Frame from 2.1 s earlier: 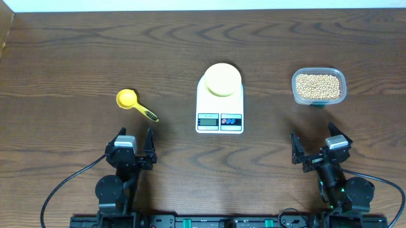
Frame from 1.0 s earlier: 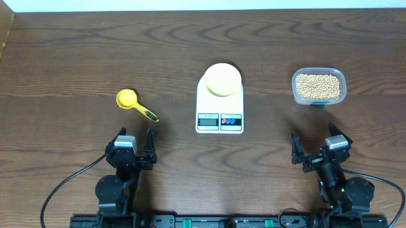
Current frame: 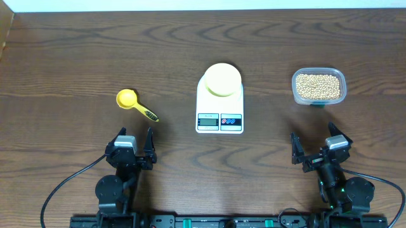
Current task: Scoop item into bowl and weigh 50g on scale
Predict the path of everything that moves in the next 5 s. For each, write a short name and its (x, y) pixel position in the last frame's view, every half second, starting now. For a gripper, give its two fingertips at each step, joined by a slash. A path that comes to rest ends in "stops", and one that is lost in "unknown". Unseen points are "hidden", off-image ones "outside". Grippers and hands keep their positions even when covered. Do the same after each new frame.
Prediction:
yellow measuring scoop: (134, 103) (134, 103) (134, 103) (134, 103) (134, 103) (134, 103) (134, 103) (133, 103) (132, 102) (131, 96) (129, 87)
left gripper: (124, 127)/(150, 127) (124, 127)/(150, 127) (112, 122)/(140, 122) (98, 78)/(130, 78) (116, 90)/(138, 94) (111, 87)/(124, 93) (108, 91)/(116, 96) (112, 93)/(118, 98) (116, 95)/(120, 99) (117, 92)/(119, 96) (114, 86)/(116, 90)
right gripper: (292, 133)/(331, 123) (293, 133)/(331, 122) (322, 120)/(368, 117) (333, 78)/(375, 71) (310, 72)/(337, 73) (286, 72)/(302, 74) (274, 75)/(288, 78) (273, 75)/(287, 78) (272, 75)/(286, 78) (272, 72)/(286, 75) (273, 67)/(286, 71)

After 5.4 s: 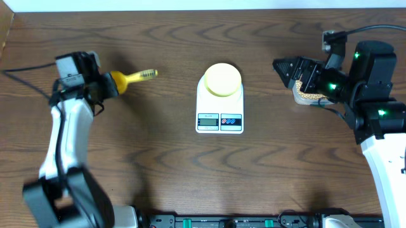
yellow measuring scoop: (128, 80) (168, 78) (197, 79) (197, 78) (197, 77) (198, 77) (204, 77) (249, 58) (293, 65) (310, 69) (313, 70)
left gripper: (112, 81)/(114, 85) (151, 77)/(152, 81) (180, 76)/(180, 80) (180, 75)/(180, 79) (181, 74)/(181, 78) (182, 73)/(182, 77) (187, 72)/(186, 77) (187, 101)/(189, 104) (210, 121)/(210, 124) (226, 123)/(226, 125) (234, 121)/(234, 124)
right gripper: (273, 63)/(287, 68) (246, 69)/(258, 72) (225, 75)/(235, 77) (218, 78)/(227, 79) (212, 81)/(220, 81) (213, 78)/(218, 79) (218, 78)/(221, 80) (256, 60)/(258, 63) (294, 65)/(296, 67) (308, 67)/(310, 70) (311, 68)/(313, 71)

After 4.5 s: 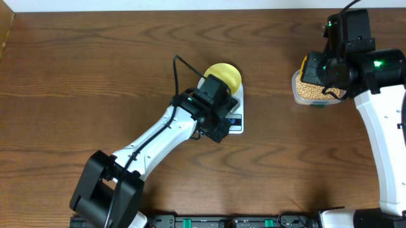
left gripper: (226, 123)/(226, 125) (234, 121)/(234, 124) (234, 119)/(234, 122) (231, 120)/(231, 122) (232, 121)/(232, 124) (236, 122)/(236, 125) (236, 121)/(236, 124) (233, 121)/(233, 123) stops

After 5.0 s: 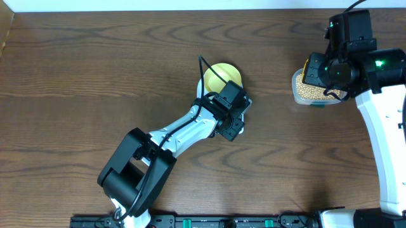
yellow measuring scoop: (313, 70) (315, 69) (318, 69) (320, 68) (320, 68) (320, 68) (328, 72) (331, 78) (326, 83) stops
left gripper: (232, 120)/(232, 123) (222, 124)/(223, 126) (212, 127)/(213, 129) (204, 130)/(205, 132) (204, 132)/(205, 134) (204, 134)/(205, 136) (211, 136)/(213, 138) stops
right gripper: (311, 68)/(313, 71) (313, 68)/(315, 70) (316, 67)/(318, 70) (318, 67)/(320, 70) (318, 67)/(320, 70) (318, 67)/(320, 70) (324, 71)/(326, 73) (326, 77)/(328, 79) (321, 83)/(323, 85) stops

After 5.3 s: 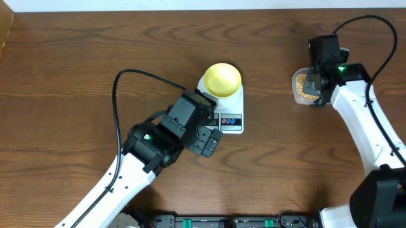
yellow measuring scoop: (324, 84) (320, 85) (320, 87) (321, 87) (322, 89) (323, 91) (322, 91) (325, 91) (323, 86) (321, 80) (317, 73)
right gripper: (318, 84)/(320, 86) (315, 85)/(317, 88) (317, 87)/(318, 89) (316, 90)/(318, 92) (320, 95)/(322, 94) (323, 101)/(325, 98) (324, 102)/(326, 99) (328, 102)/(330, 99) (327, 97)/(330, 94) (326, 92)/(329, 89) (324, 86)/(326, 83)

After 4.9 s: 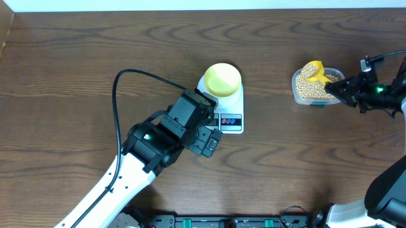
yellow measuring scoop: (318, 75) (311, 67) (284, 67) (257, 68) (239, 70) (236, 75) (233, 76) (232, 78) (230, 80) (233, 72) (232, 72)
right gripper: (325, 87)/(327, 84) (319, 81)/(322, 78) (294, 81)/(297, 77) (270, 80)/(272, 77) (252, 81)/(254, 78) (245, 85)/(247, 82) (242, 86)/(244, 84) (240, 88)/(242, 85) (238, 89)/(240, 85) (239, 82)/(240, 79) (237, 82)/(239, 79)

